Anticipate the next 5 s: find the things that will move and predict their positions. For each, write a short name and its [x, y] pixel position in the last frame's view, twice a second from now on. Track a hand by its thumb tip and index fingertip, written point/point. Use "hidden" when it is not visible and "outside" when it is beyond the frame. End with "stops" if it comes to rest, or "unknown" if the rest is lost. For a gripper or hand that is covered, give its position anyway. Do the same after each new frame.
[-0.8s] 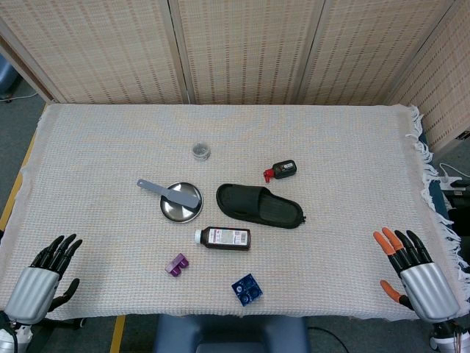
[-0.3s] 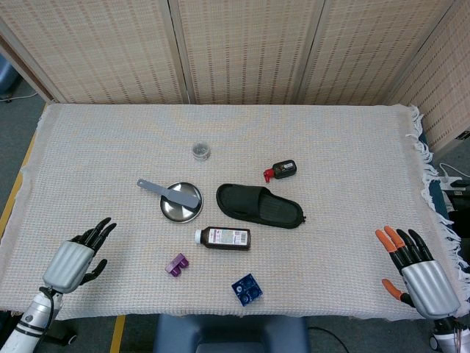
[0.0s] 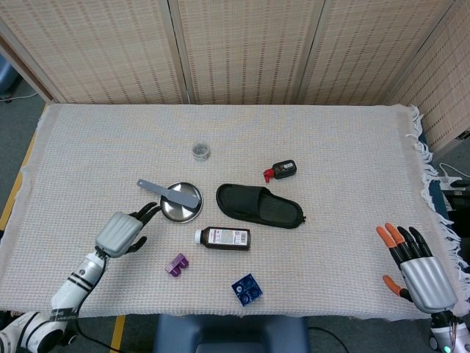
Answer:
grey shoe brush: [169, 194] [169, 194] [169, 194] [167, 195] [171, 195] [189, 196] [209, 196] [221, 198] [219, 194] [229, 199] [224, 197]
left robot hand: [145, 238]/[160, 207] [166, 221]/[175, 201] [178, 211]/[185, 194] [177, 210]/[185, 192] [181, 209]/[190, 192] [200, 210]/[207, 192] [218, 211]/[226, 192] [231, 214]/[240, 195] [230, 210]/[238, 194] [240, 214]/[247, 197] [235, 213]/[241, 195]
right robot hand: [384, 277]/[377, 228] [385, 273]/[379, 225] [386, 272]/[380, 223] [383, 272]/[377, 224] [362, 262]/[349, 220] [322, 244]/[300, 214] [308, 242]/[286, 216] stops

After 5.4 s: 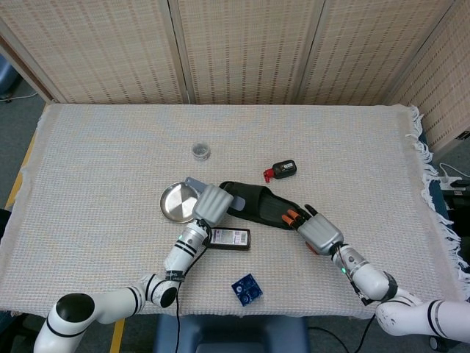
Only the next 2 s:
grey shoe brush: [216, 193] [184, 194] [172, 195] stops
left robot hand: [226, 210]/[233, 193] [202, 210]/[206, 192] [190, 210]/[195, 195] [194, 209]/[197, 192] [169, 224]/[174, 195]
right robot hand: [306, 242]/[283, 216] [309, 240]/[283, 208] [309, 242]/[282, 207] [310, 242]/[284, 207] [341, 248]/[322, 209]

